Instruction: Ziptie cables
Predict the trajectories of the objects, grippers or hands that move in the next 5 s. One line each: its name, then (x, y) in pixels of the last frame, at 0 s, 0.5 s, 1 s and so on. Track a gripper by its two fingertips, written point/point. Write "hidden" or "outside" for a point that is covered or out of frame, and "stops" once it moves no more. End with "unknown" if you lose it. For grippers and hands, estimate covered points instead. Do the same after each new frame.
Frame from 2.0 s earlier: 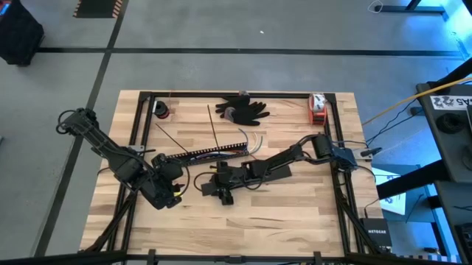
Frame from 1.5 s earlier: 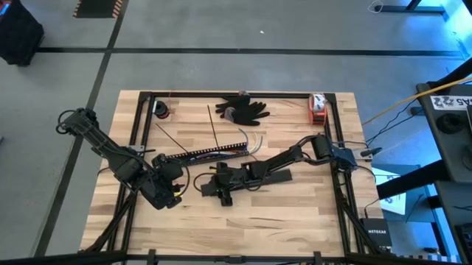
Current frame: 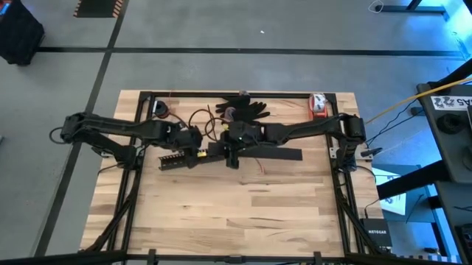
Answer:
black slotted cable duct with zip-tied wires: (204, 156) (204, 156) (204, 156) (204, 156) (198, 159) (196, 163) stops
flat black duct cover: (255, 152) (256, 153) (259, 152) (264, 150) (269, 152) (271, 153) (277, 152) (283, 156) (285, 161) (287, 167) (287, 172)
robot's left gripper: (194, 143)/(198, 150) (196, 137)/(197, 144) (200, 139)/(202, 144) (204, 146)/(205, 152) (195, 154)/(195, 154) (194, 155)/(193, 160) (201, 153)/(201, 161) (216, 149)/(217, 157) (225, 149)/(225, 162) stops
robot's right gripper: (217, 156)/(218, 145) (218, 154)/(220, 144) (220, 152)/(222, 142) (225, 152)/(226, 142) (230, 157)/(231, 147) (232, 161)/(232, 151) (240, 161)/(240, 150) (246, 166)/(246, 156) (248, 165)/(247, 155) (254, 175)/(253, 165) (251, 175)/(252, 165)

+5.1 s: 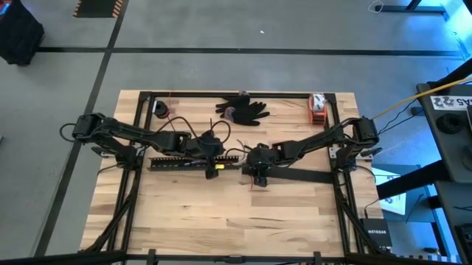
robot's left gripper: (225, 151)/(227, 163) (225, 150)/(226, 163) (225, 151)/(226, 163) (225, 151)/(227, 163) (225, 151)/(227, 162) (225, 151)/(227, 162) (225, 150)/(227, 161) (225, 150)/(227, 161) (231, 153)/(232, 165) (230, 157)/(230, 169) (233, 162)/(233, 172)

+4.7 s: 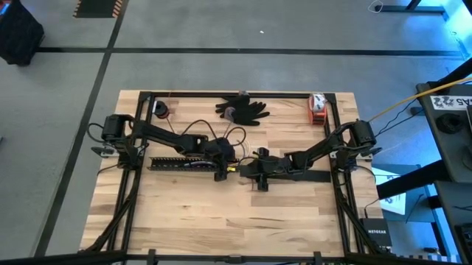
flat black duct cover: (285, 174) (286, 172) (284, 169) (281, 165) (278, 161) (280, 166) (276, 167) (275, 169) (275, 169) (271, 168) (270, 167)
robot's left gripper: (233, 159)/(233, 171) (234, 162)/(233, 171) (235, 162)/(235, 171) (235, 162)/(235, 170) (234, 163)/(234, 171) (234, 162)/(234, 171) (234, 163)/(234, 172) (233, 158)/(232, 171) (234, 156)/(234, 168) (224, 152)/(226, 164) (218, 144)/(219, 157)
robot's right gripper: (249, 177)/(250, 167) (249, 176)/(250, 166) (248, 169)/(249, 159) (243, 170)/(244, 159) (241, 166)/(241, 155) (243, 171)/(243, 161) (241, 172)/(241, 162) (240, 171)/(240, 161) (240, 170)/(241, 160) (234, 169)/(235, 158) (230, 168)/(232, 158)

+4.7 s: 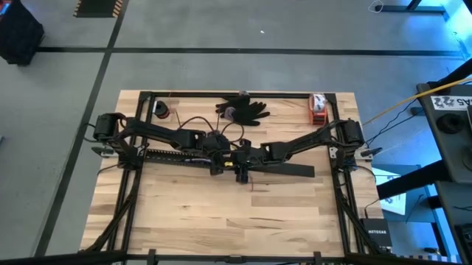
flat black duct cover: (270, 167) (270, 167) (270, 168) (271, 168) (270, 168) (267, 167) (266, 163) (263, 161) (264, 165) stops
robot's left gripper: (225, 149)/(226, 162) (208, 148)/(207, 161) (211, 155)/(209, 168) (214, 153)/(213, 165) (216, 159)/(215, 167) stops

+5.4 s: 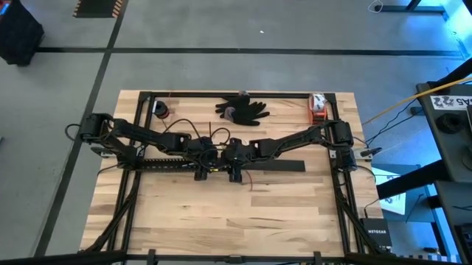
robot's left gripper: (216, 161)/(215, 170) (216, 162)/(215, 170) (216, 162)/(215, 170) (216, 162)/(215, 170) (217, 161)/(215, 170) (214, 155)/(214, 164) (215, 158)/(216, 166) (203, 160)/(203, 168) (205, 155)/(205, 164) stops
robot's right gripper: (225, 171)/(225, 160) (224, 169)/(224, 159) (224, 169)/(224, 159) (224, 170)/(224, 159) (223, 170)/(224, 159) (223, 170)/(224, 159) (222, 170)/(222, 159) (216, 170)/(217, 158) (214, 170)/(215, 156) stops

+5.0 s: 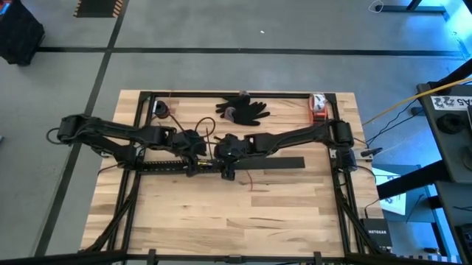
flat black duct cover: (260, 163) (260, 163) (260, 163) (260, 163) (260, 163) (259, 163) (259, 163) (258, 164) (255, 166) (250, 168) (249, 168)
robot's left gripper: (206, 157)/(206, 165) (210, 153)/(211, 162) (206, 154)/(207, 169) (205, 157)/(205, 173) (209, 159)/(208, 174) (212, 160)/(211, 172) (210, 162)/(210, 172) (211, 162)/(210, 172) (210, 163)/(209, 173) (209, 164)/(208, 174) (206, 163)/(205, 176)
robot's right gripper: (216, 168)/(218, 154) (214, 159)/(217, 145) (215, 158)/(218, 144) (219, 167)/(222, 154) (218, 169)/(220, 156) (217, 169)/(219, 156) (219, 171)/(221, 158) (219, 171)/(220, 160) (213, 171)/(215, 161) (207, 174)/(208, 164) (208, 175)/(209, 165)

